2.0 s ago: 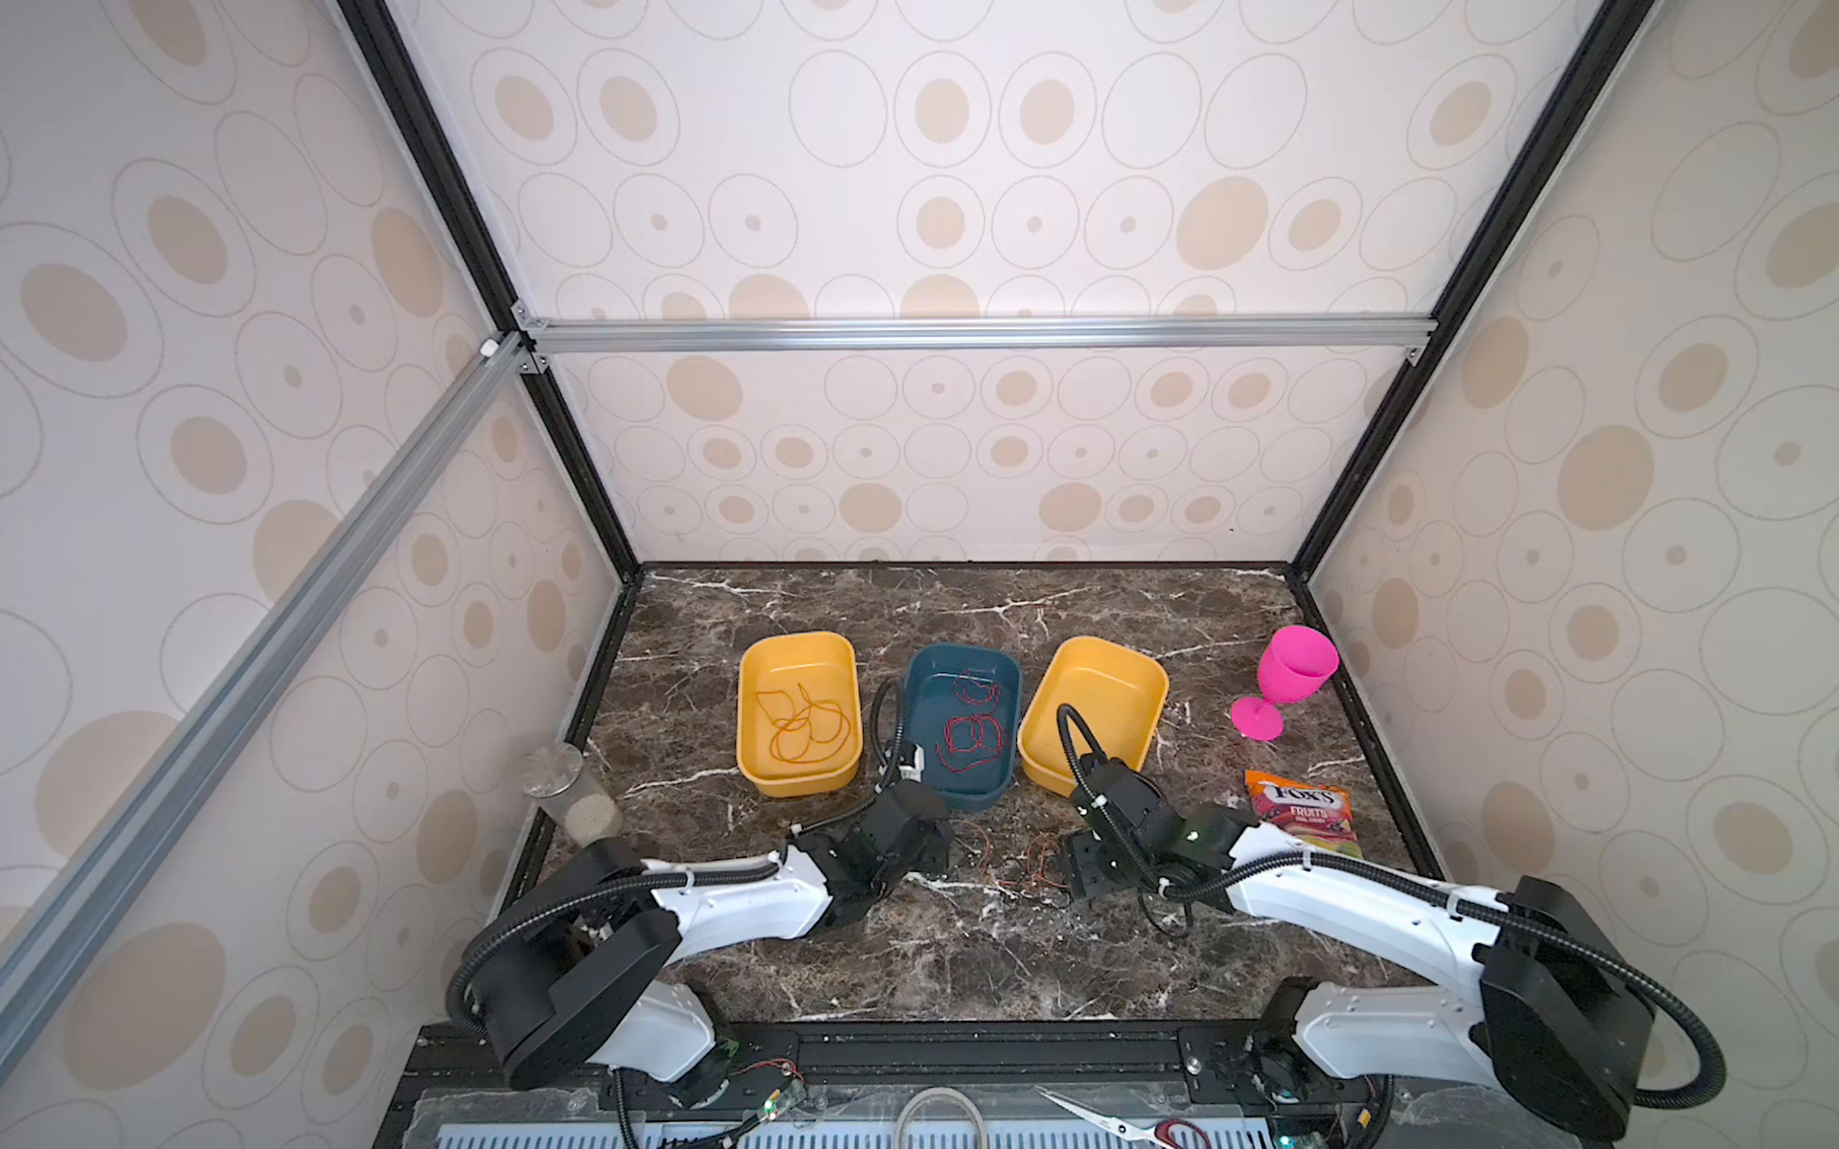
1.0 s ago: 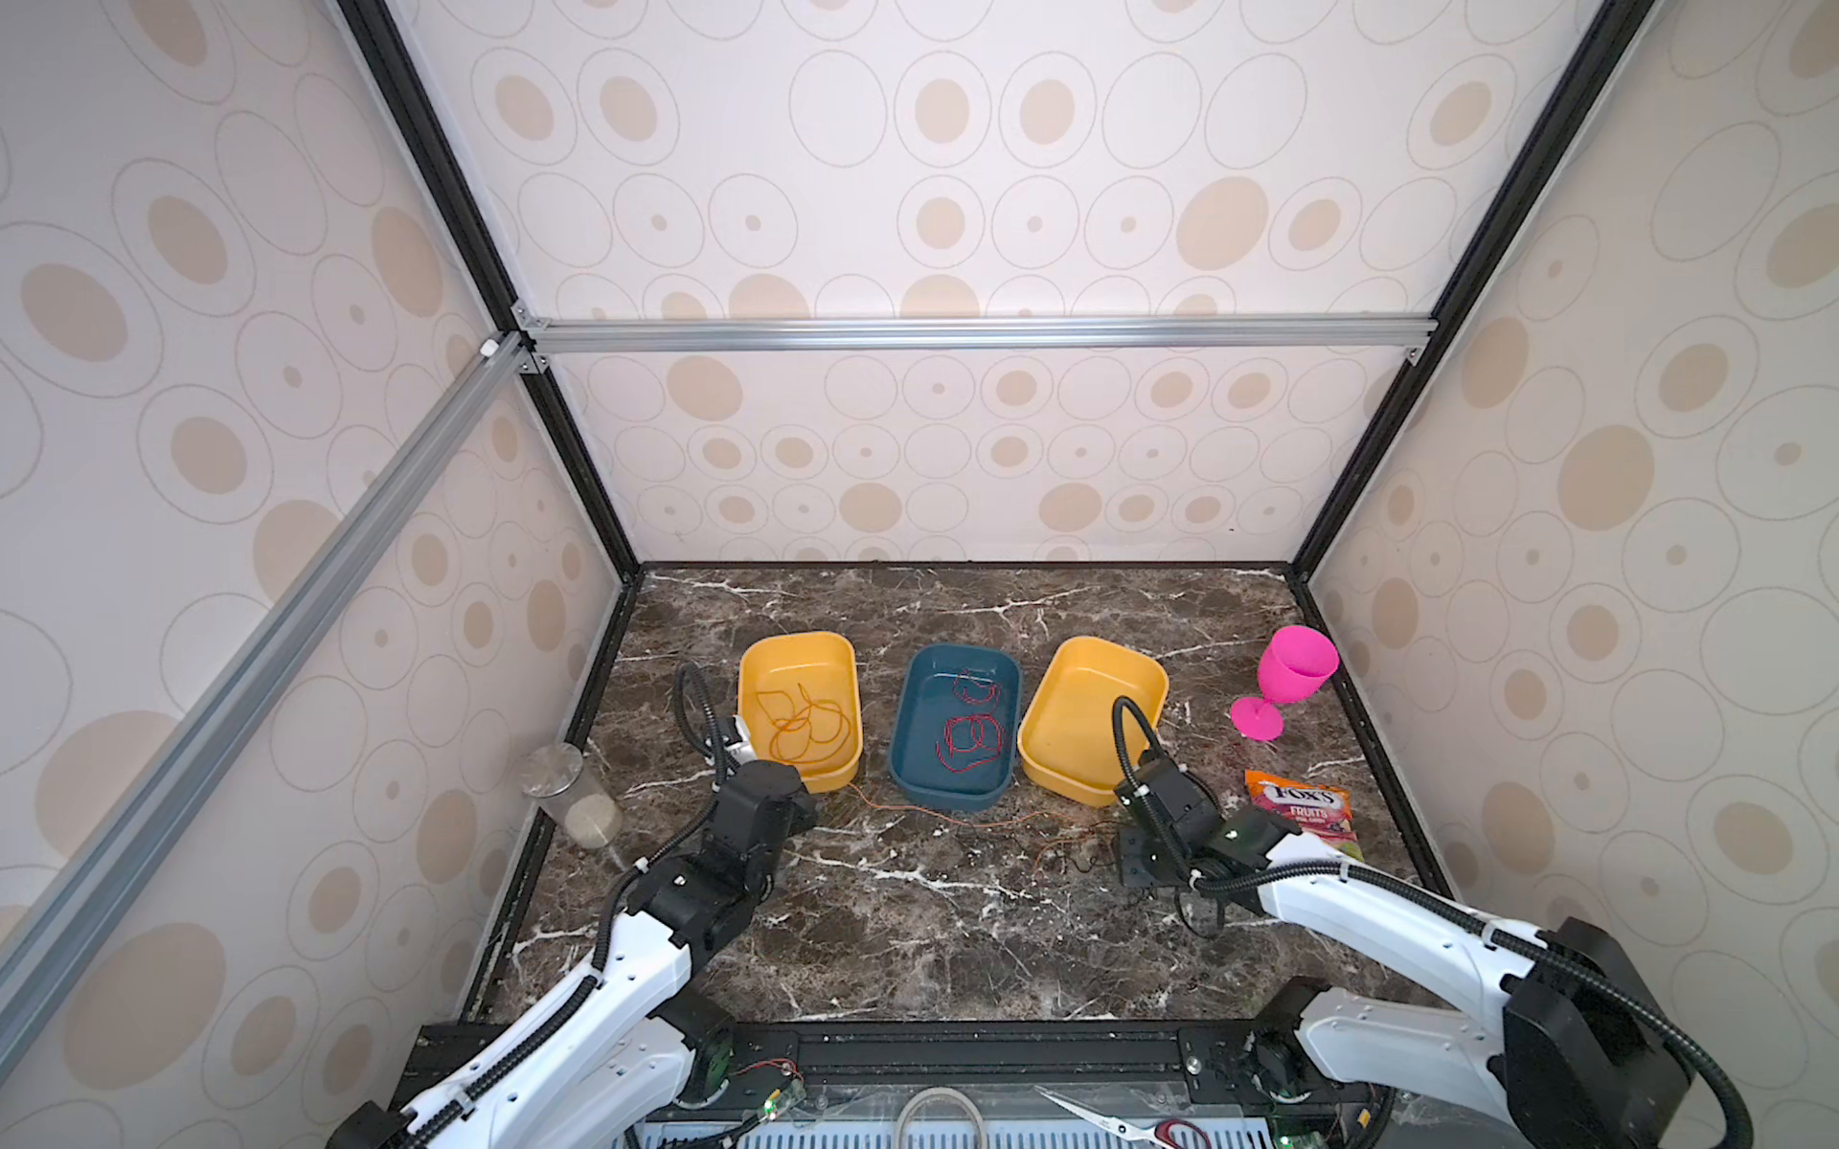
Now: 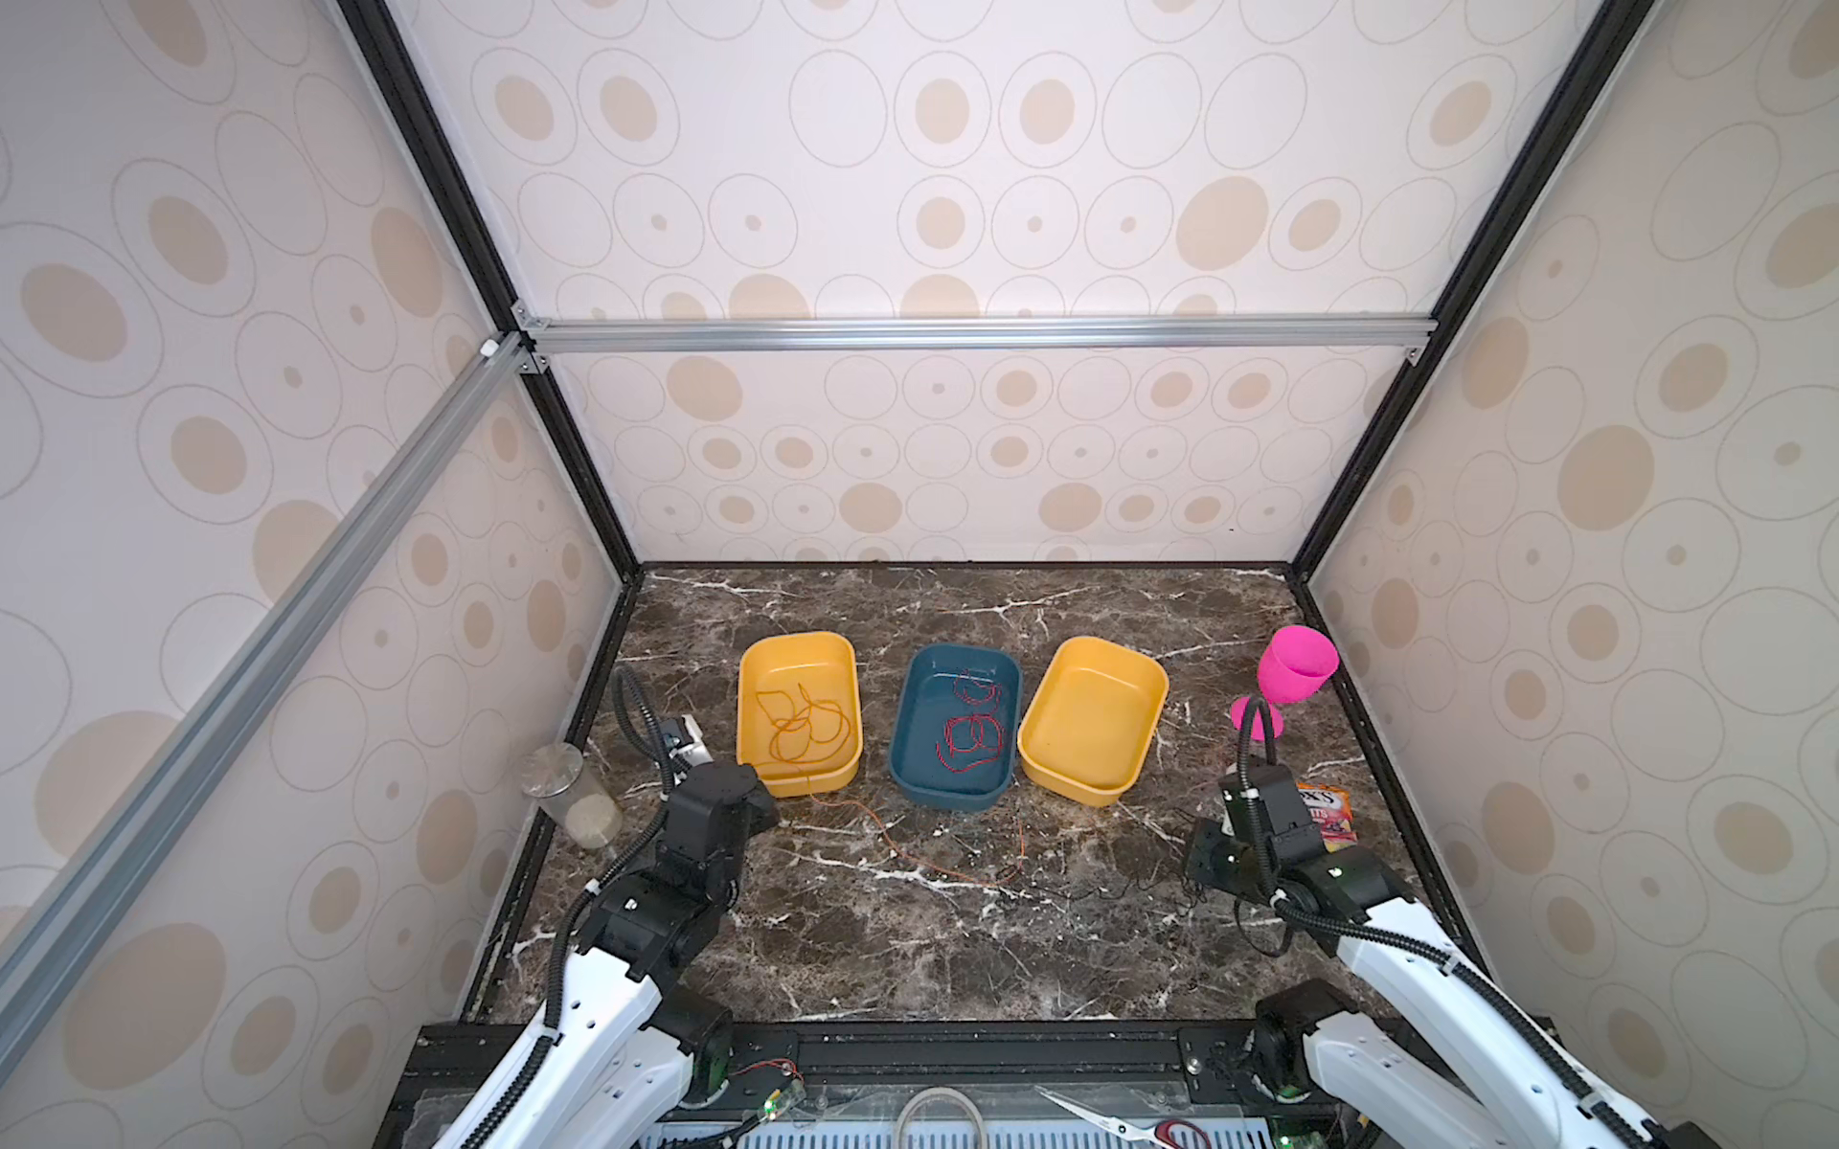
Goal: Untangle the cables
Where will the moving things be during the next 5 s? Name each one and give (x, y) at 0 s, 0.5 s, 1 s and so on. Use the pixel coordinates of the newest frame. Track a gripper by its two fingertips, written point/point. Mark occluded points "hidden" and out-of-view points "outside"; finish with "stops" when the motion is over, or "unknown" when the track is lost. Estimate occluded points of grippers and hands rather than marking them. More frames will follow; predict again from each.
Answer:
orange cable: (1031, 853) (1031, 853) (1031, 853) (1031, 853) (1027, 855) (1008, 849) (953, 825) (908, 802) (885, 806) (887, 800) (897, 790)
robot's left gripper: (732, 769)/(732, 769) (784, 799)/(791, 796) (815, 824)/(850, 814) (946, 864)/(978, 877) (980, 887)/(1002, 903) (984, 874)/(984, 874) (930, 787)/(930, 787) (865, 760)/(865, 760) (843, 755)/(843, 755) (857, 729)/(858, 729) (878, 729)/(878, 729)
robot's right gripper: (1194, 847)/(1194, 847) (1148, 859)/(1148, 859) (1139, 854)/(1142, 854) (1130, 850)/(1133, 851) (1116, 852)/(1119, 852) (1122, 850)/(1126, 850) (1174, 853)/(1175, 853) (1214, 859)/(1214, 859) (1205, 862)/(1205, 863) (1105, 870)/(1132, 871) (1032, 857)/(1068, 842)

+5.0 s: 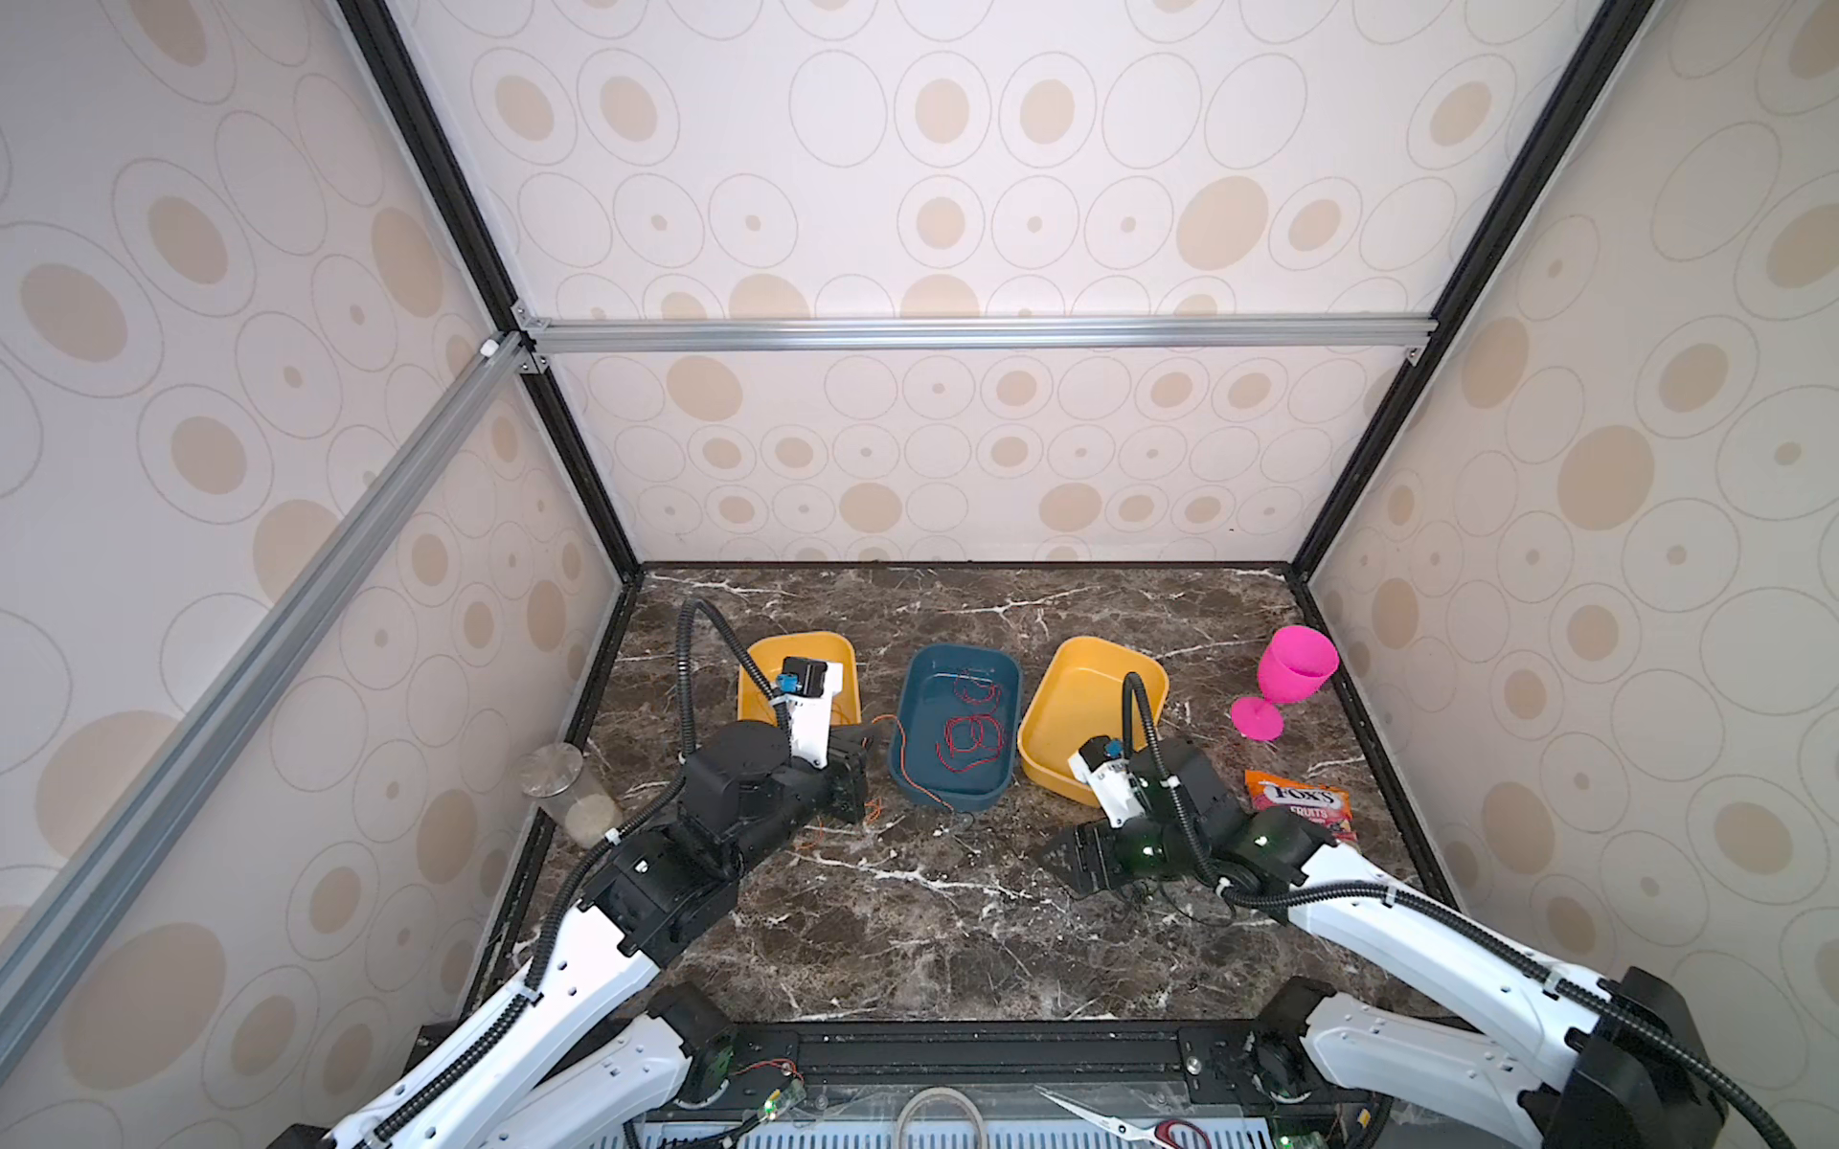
orange cable: (897, 790) (901, 790) (887, 789) (859, 787) (842, 751) (808, 711) (792, 706) (800, 727) stops
robot's left gripper: (877, 729)/(877, 729) (885, 732)/(885, 732) (868, 719)/(868, 719) (850, 670)/(850, 670) (825, 538)/(825, 538) (769, 458)/(769, 458) (805, 604)/(805, 604) (808, 692)/(808, 692) (781, 693)/(816, 686) (831, 680)/(873, 681) (944, 779)/(980, 792)
robot's right gripper: (1039, 858)/(1076, 844) (950, 837)/(969, 820) (998, 832)/(998, 832) (1041, 874)/(1063, 867) (1038, 866)/(1069, 855) (1052, 866)/(1084, 854) (1061, 868)/(1094, 857) (1064, 869)/(1096, 858) (1072, 872)/(1105, 861) (1080, 860)/(1116, 851) (1059, 852)/(1094, 844)

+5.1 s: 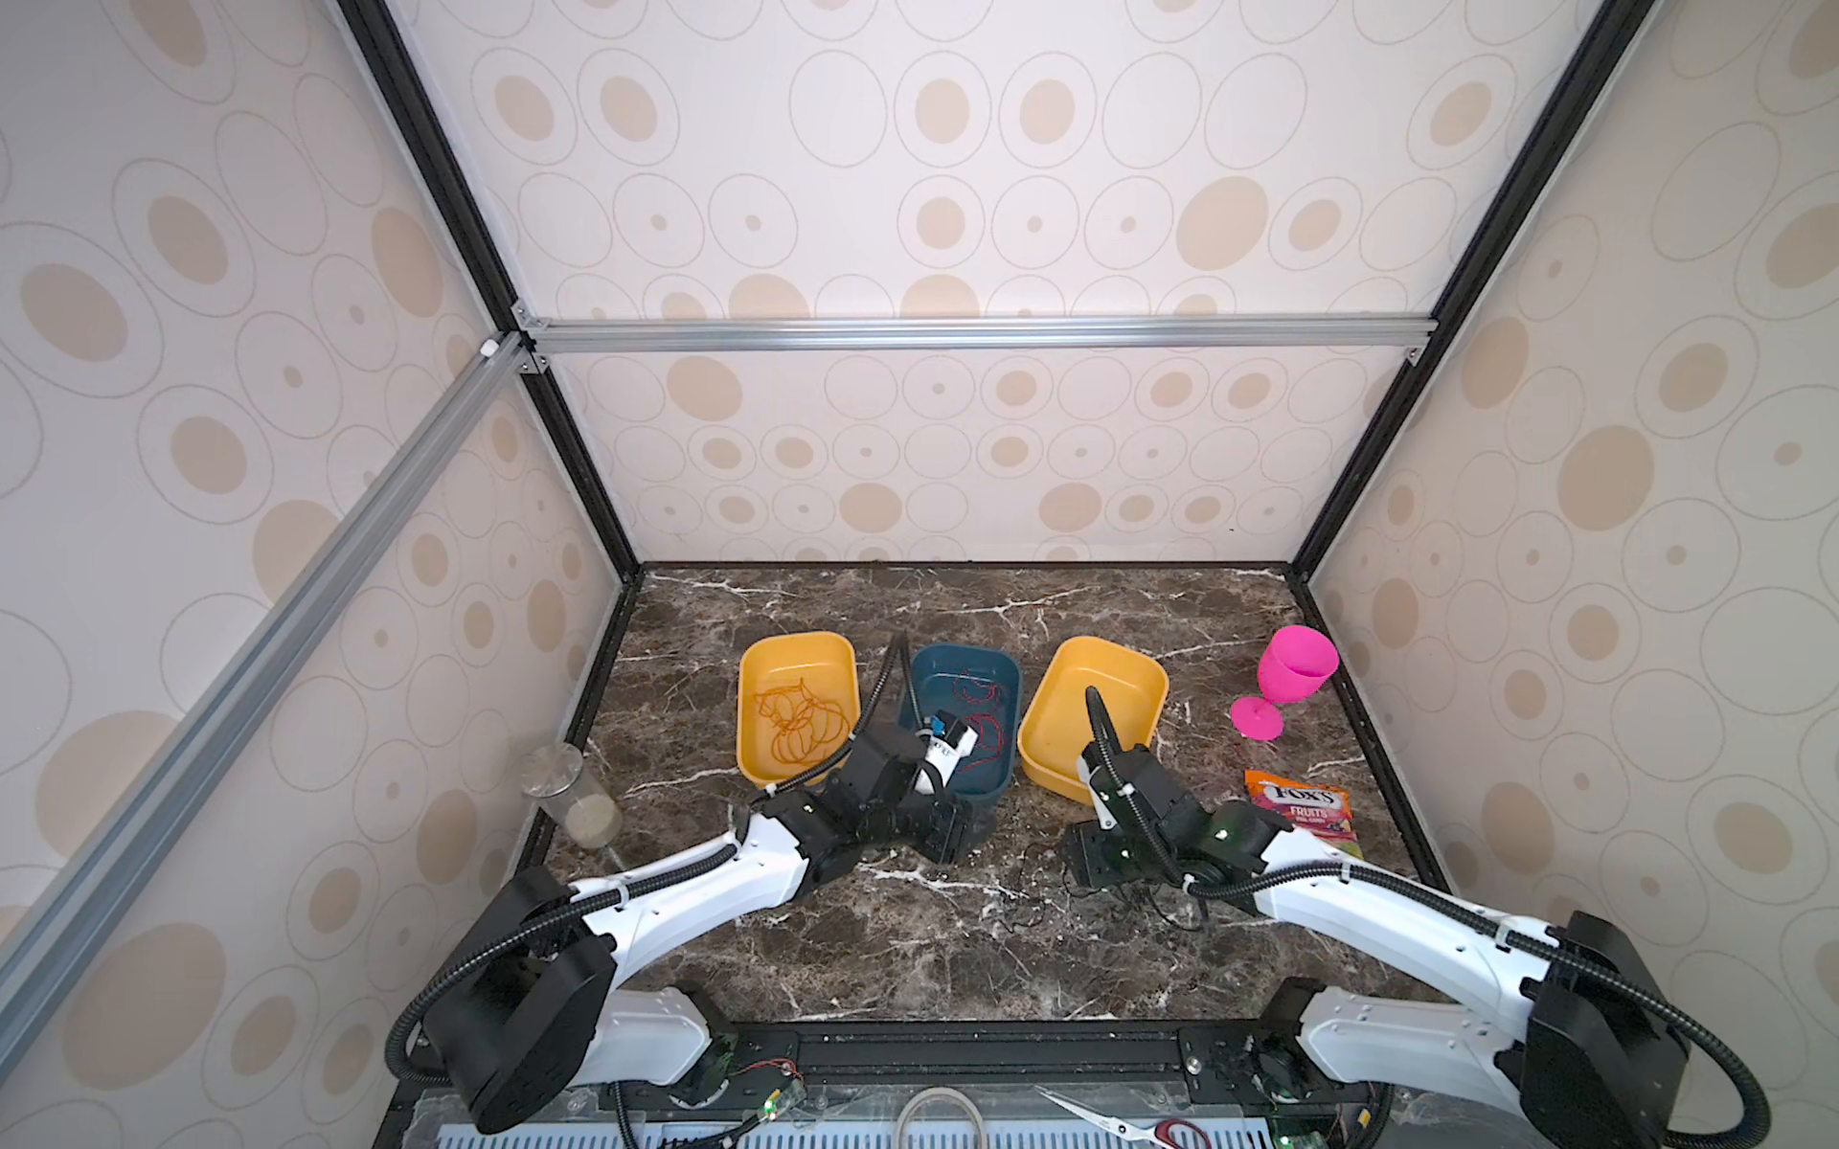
black cable: (1040, 865) (1040, 865) (1040, 865) (1040, 865) (1018, 855) (988, 847) (977, 845) (973, 842) (949, 826) (881, 773) (829, 742)
black cable: (1089, 899) (1090, 896) (1091, 893) (1092, 890) (1085, 884) (1072, 872) (1060, 867) (1043, 865) (1029, 867) (1036, 859) (1057, 862)
robot's left gripper: (962, 806)/(996, 823) (1014, 861)/(1041, 880) (1039, 877)/(1043, 880) (1025, 825)/(1025, 825) (962, 775)/(962, 775) (877, 749)/(877, 749) (861, 745)/(861, 745) (870, 743)/(870, 743) (862, 720)/(862, 720) (815, 698)/(815, 698) (748, 706)/(748, 706)
robot's right gripper: (1062, 850)/(1096, 842) (1094, 850)/(1130, 847) (1105, 860)/(1142, 859) (1111, 867)/(1155, 869) (1125, 874)/(1144, 877) (1139, 855)/(1145, 857) (1123, 864)/(1150, 871) (1049, 853)/(1087, 854) (1022, 854)/(1027, 854) (1080, 841)/(1080, 841) (1165, 857)/(1165, 857)

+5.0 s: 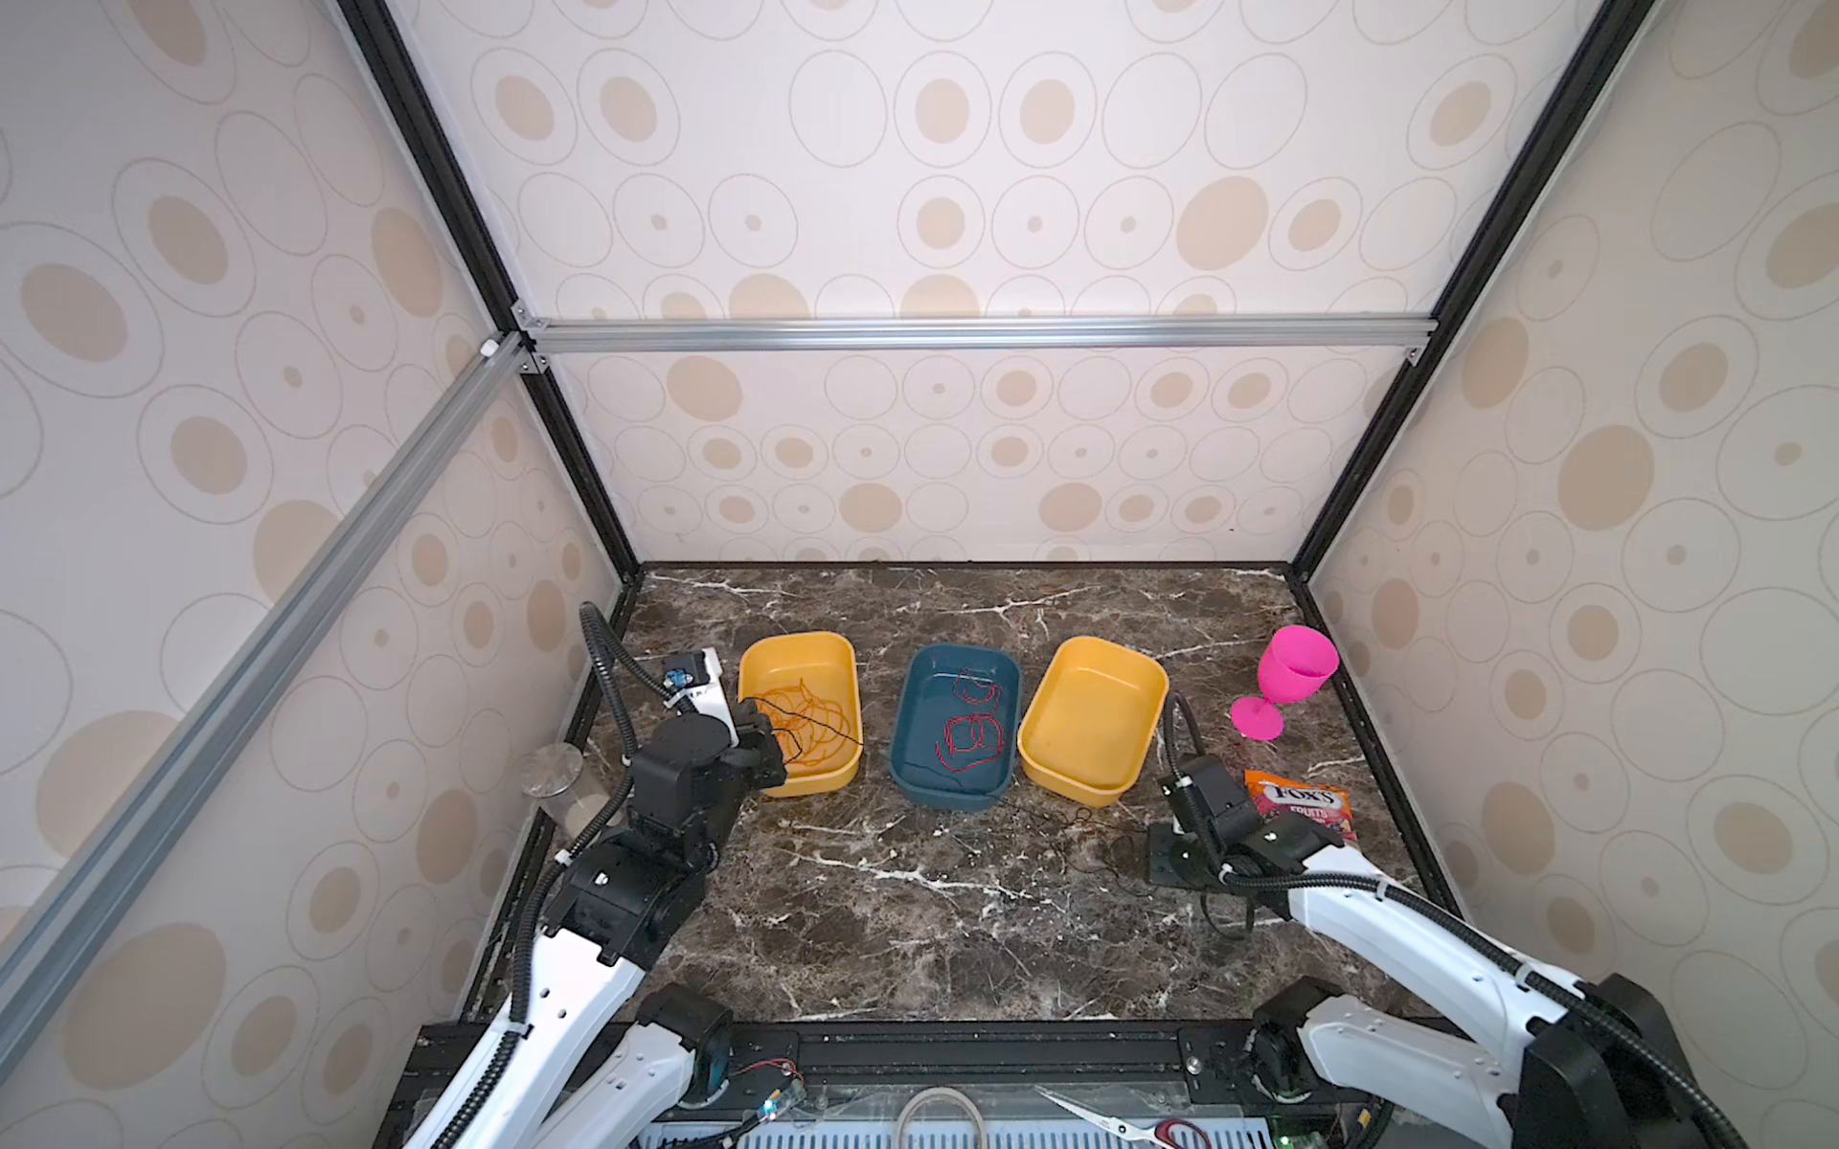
black cable: (828, 741) (843, 757) (938, 833) (967, 853) (987, 858) (1018, 862) (1027, 862) (1026, 863) (1017, 865) (1008, 867) (1001, 870)
black cable: (1057, 862) (1055, 866) (1054, 872) (1054, 873) (1054, 873) (1060, 876) (1064, 876) (1066, 878) (1066, 885) (1066, 894) (1068, 900)
robot's left gripper: (751, 705)/(751, 705) (792, 711)/(792, 711) (820, 794)/(820, 794) (799, 813)/(829, 803) (920, 824)/(954, 823) (993, 843)/(1029, 839) (1004, 840)/(1034, 832) (1010, 831)/(1011, 830) (992, 831)/(992, 831) (992, 836)/(992, 836) (956, 814)/(956, 814)
robot's right gripper: (1161, 857)/(1161, 857) (1133, 867)/(1134, 867) (1103, 876)/(1105, 876) (1084, 865)/(1095, 864) (1084, 859)/(1096, 858) (1081, 855)/(1093, 854) (1082, 857)/(1094, 856) (1081, 860)/(1096, 858) (1046, 869)/(1076, 862) (1028, 868)/(1042, 867) (1086, 854)/(1086, 854)

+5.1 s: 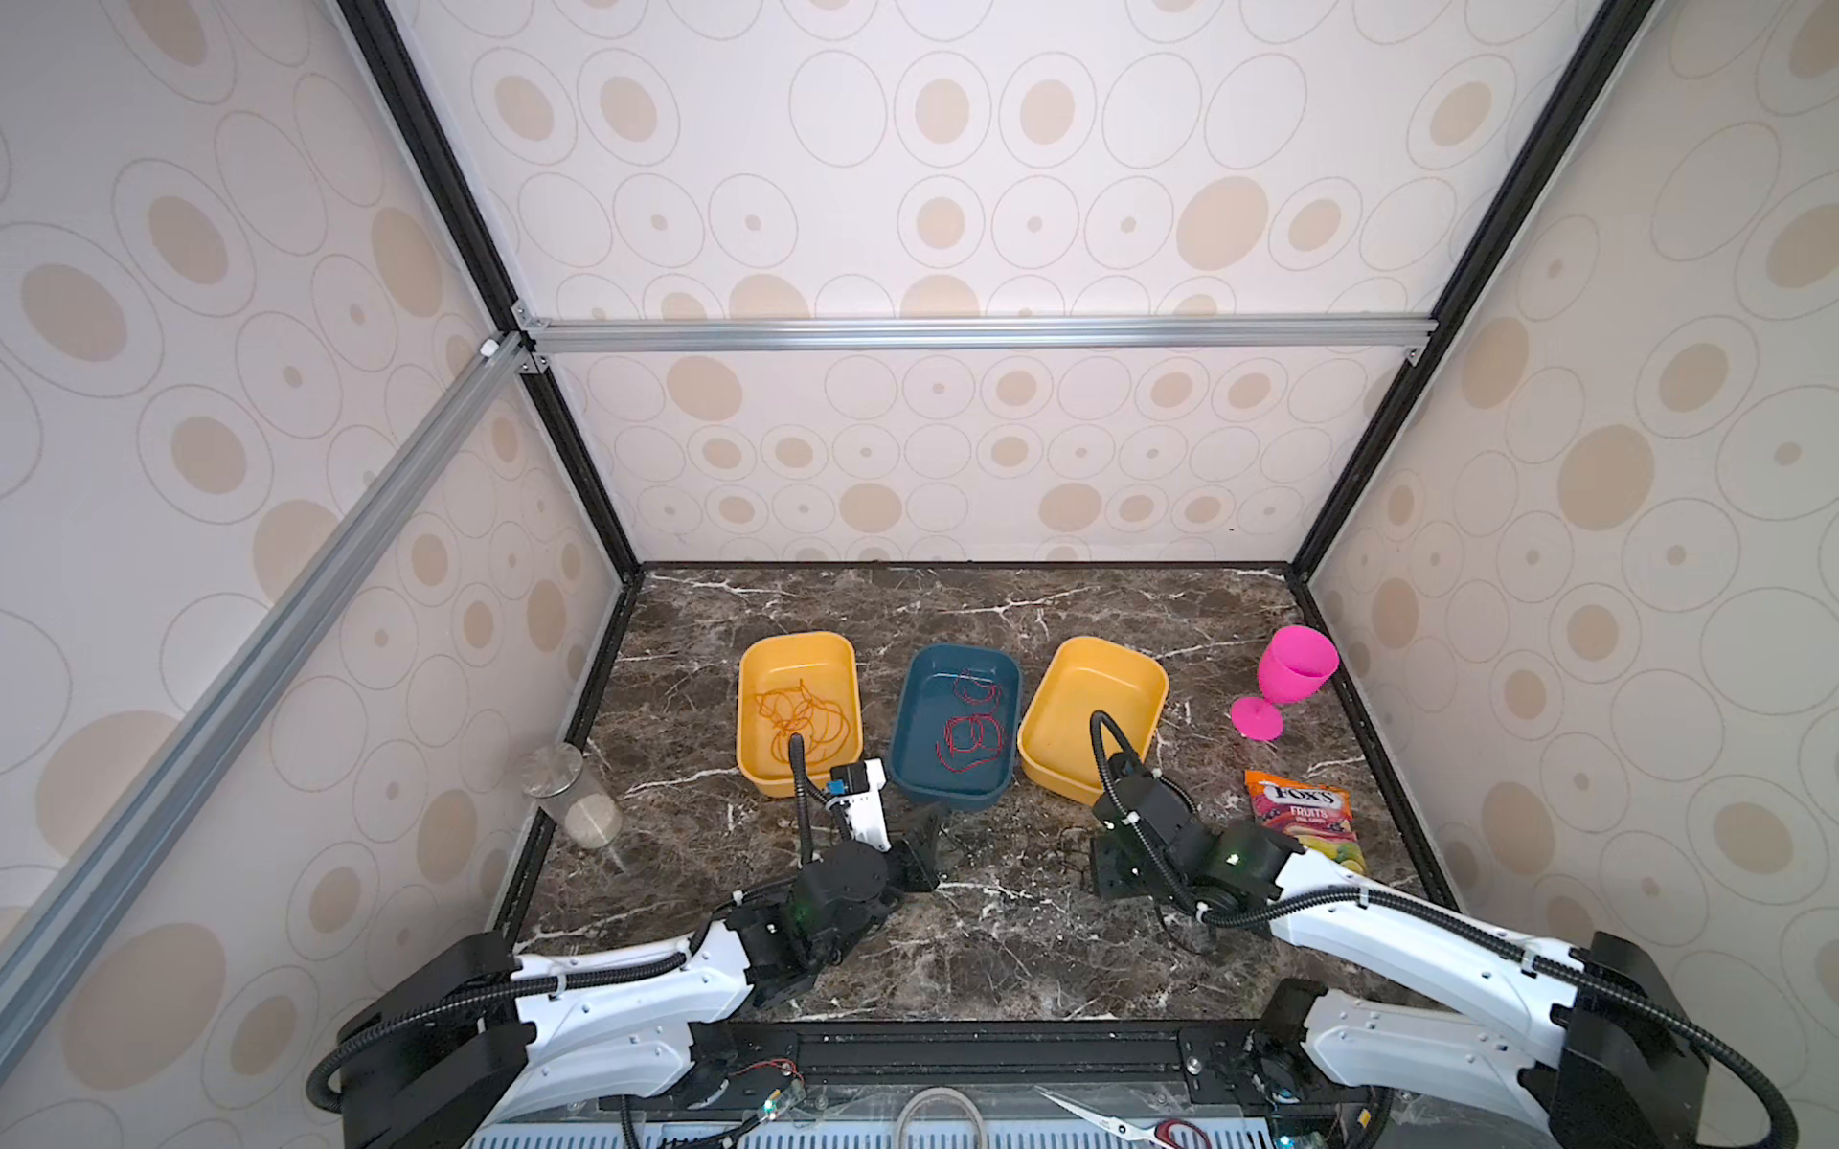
black cable: (1000, 870) (1002, 874) (1006, 879) (999, 877) (986, 874) (967, 864) (956, 857) (956, 856) (958, 853) (960, 846) (970, 812)
robot's left gripper: (941, 810)/(941, 810) (910, 805)/(910, 805) (950, 810)/(950, 810) (975, 824)/(975, 824) (964, 814)/(964, 814) (923, 782)/(923, 782) (879, 780)/(880, 780) (898, 789)/(898, 789) (922, 794)/(922, 794) (937, 783)/(937, 784) (943, 744)/(943, 744)
robot's right gripper: (1102, 852)/(1103, 852) (1134, 863)/(1139, 862) (1052, 872)/(1078, 857) (990, 859)/(1010, 836) (957, 853)/(971, 827) (951, 846)/(951, 845) (1013, 857)/(1013, 857) (1027, 872)/(1049, 855) (985, 860)/(1010, 836) (949, 840)/(965, 827) (994, 822)/(995, 821)

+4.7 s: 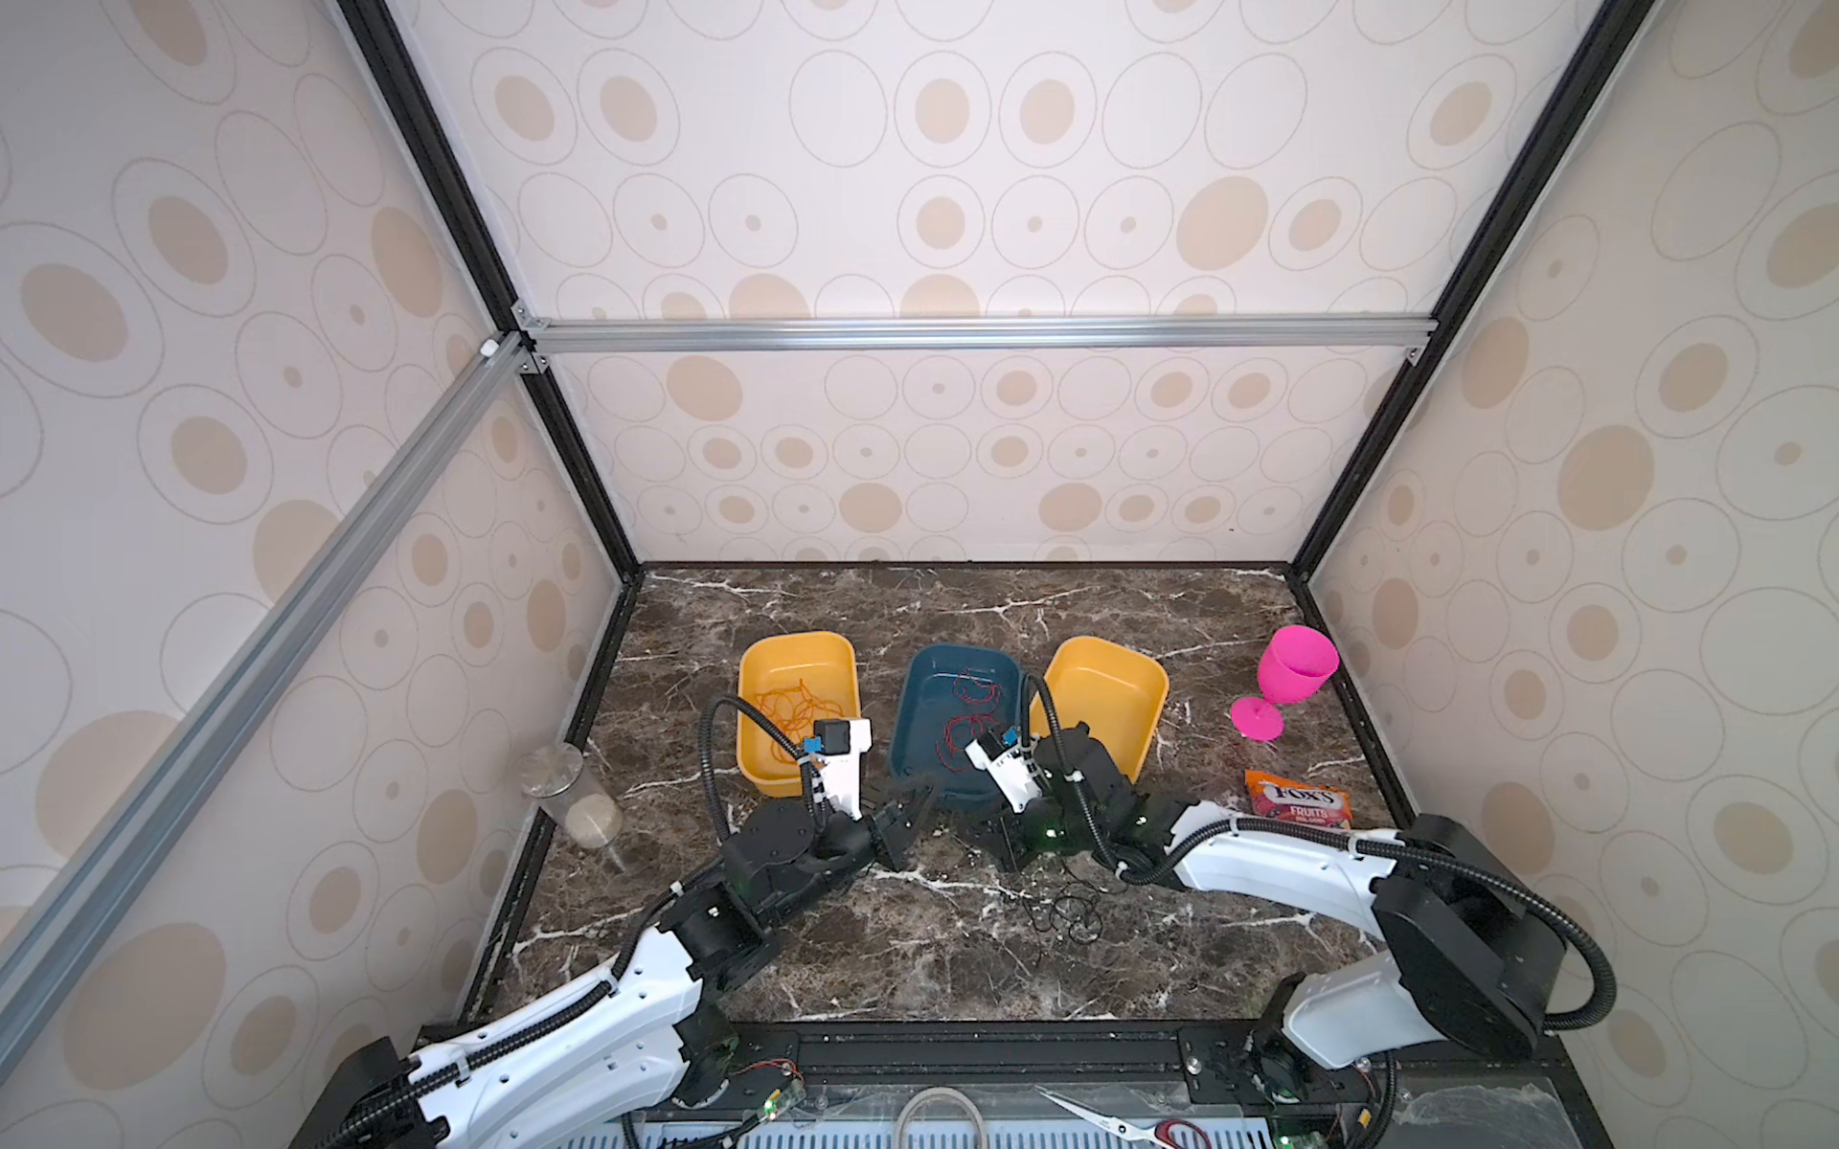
black cable: (960, 842) (977, 793) (1046, 675) (1106, 632) (1106, 675) (1092, 695) (1081, 709) stops
robot's left gripper: (939, 778)/(939, 778) (957, 719)/(957, 719) (1024, 597)/(1024, 597) (1103, 555)/(1103, 555) (1133, 593)/(1133, 593) (1106, 637)/(1106, 637) (1074, 660)/(1101, 660) (1052, 652)/(1077, 652) (1017, 705)/(1043, 706) (1005, 824)/(1034, 833) (1023, 900)/(1053, 911)
robot's right gripper: (961, 831)/(961, 831) (1005, 822)/(1016, 813) (1033, 820)/(1064, 794) (1092, 822)/(1129, 806) (1110, 829)/(1150, 816) (1111, 832)/(1152, 820) (1106, 834)/(1148, 823) (1106, 835)/(1147, 824) (1090, 846)/(1133, 837) (1079, 862)/(1110, 861) (1071, 894)/(1092, 894)

